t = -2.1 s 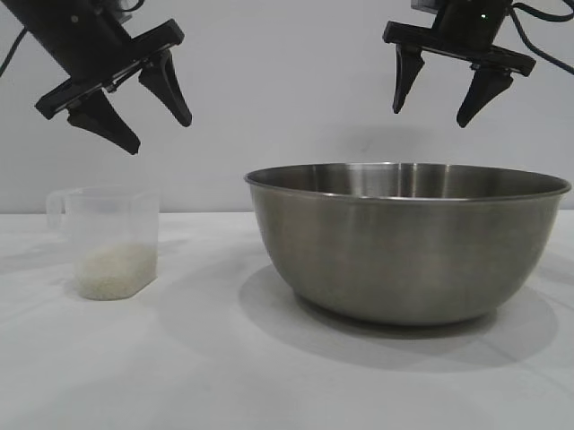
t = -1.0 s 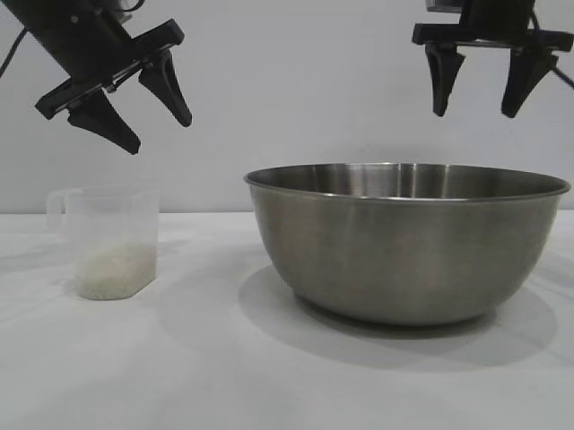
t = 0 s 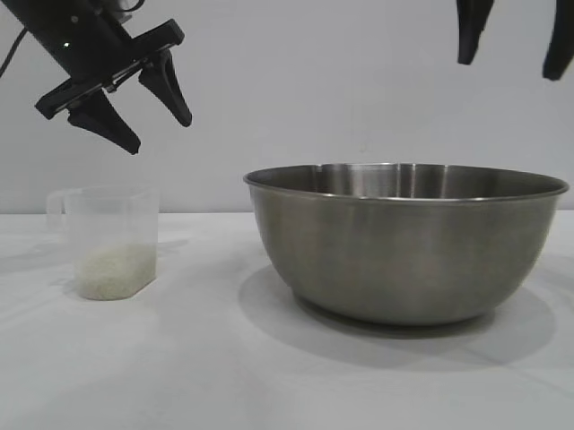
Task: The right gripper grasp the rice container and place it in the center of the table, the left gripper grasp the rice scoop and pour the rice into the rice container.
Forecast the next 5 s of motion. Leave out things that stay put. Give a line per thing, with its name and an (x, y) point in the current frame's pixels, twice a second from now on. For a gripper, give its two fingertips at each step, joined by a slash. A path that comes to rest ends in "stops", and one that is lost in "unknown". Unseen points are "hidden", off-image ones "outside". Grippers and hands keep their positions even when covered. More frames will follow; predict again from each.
stainless steel bowl: (406, 242) (406, 242) (392, 238) (378, 233) (359, 233) (336, 236) (315, 238) stops
right gripper: (465, 62)/(551, 78) (505, 157)/(572, 167) (498, 181)/(543, 189) (491, 205)/(513, 210) (470, 211)/(498, 216) (434, 197)/(498, 206) (408, 179)/(504, 190) (500, 91)/(557, 98) outside outside outside

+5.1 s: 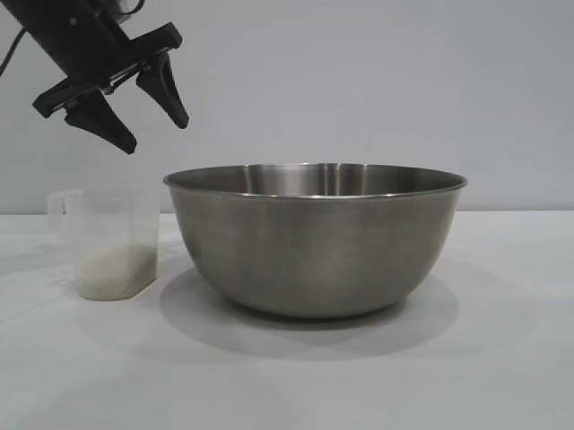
left gripper: (132, 150)/(184, 125) (132, 151)/(184, 126) (130, 152)/(182, 128) (72, 77)/(130, 58) outside outside outside outside outside outside outside

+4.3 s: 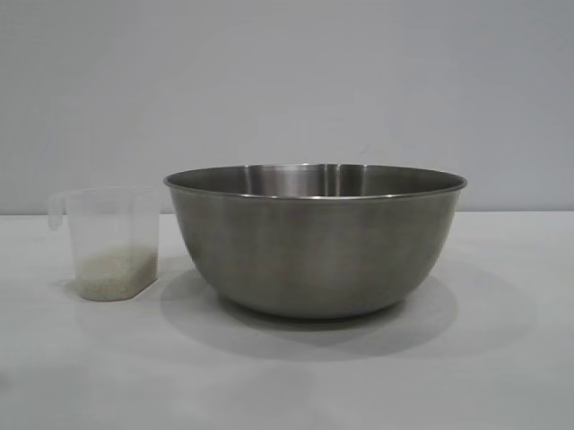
left gripper: outside outside outside outside outside outside outside outside (0, 215)/(11, 216) (0, 220)/(21, 221) (0, 226)/(34, 229)

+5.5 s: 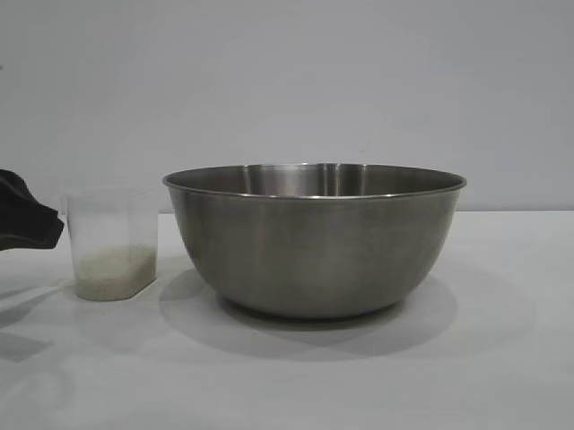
clear plastic measuring cup: (109, 241) (113, 242) (122, 242) (124, 220) (115, 163) (195, 58) (251, 16) (254, 37) (252, 62) (258, 80) (261, 84)
left gripper: (20, 230)/(58, 235) (56, 229)/(84, 235) (82, 225)/(100, 228) (91, 195)/(104, 197) (89, 131)/(100, 133) (157, 43)/(167, 46) (205, 0)/(216, 0) (234, 0)/(240, 0) (278, 4)/(276, 17) (295, 17)/(290, 32) (301, 23)/(296, 37)

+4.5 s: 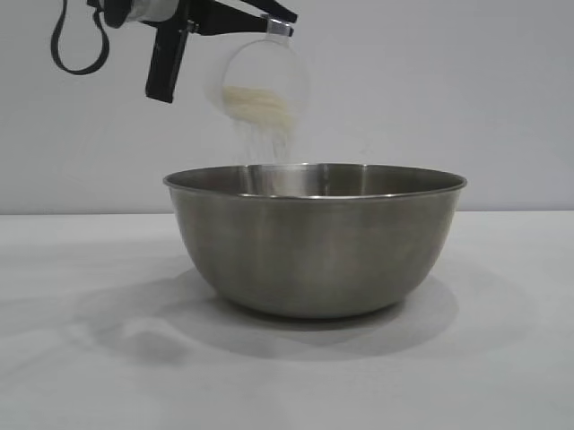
clear plastic measuring cup: (258, 81) (261, 84) (263, 88) (265, 92) (281, 63) (297, 33) (251, 11) (144, 80) (112, 159) (110, 218) (111, 231)
left gripper: (295, 18)/(291, 32) (302, 23)/(296, 37) (308, 28)/(302, 42) (315, 33)/(307, 47) (297, 17)/(297, 25) (279, 1)/(286, 1) outside (129, 49)/(140, 50) (102, 129)/(114, 129) (97, 187)/(109, 188) (82, 199)/(101, 204)

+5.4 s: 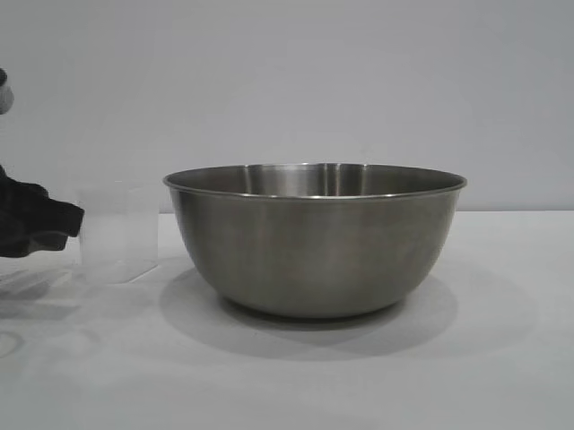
left gripper: (45, 206)/(80, 221) (22, 147)/(45, 156) (0, 89)/(10, 90) outside outside outside outside outside outside outside outside

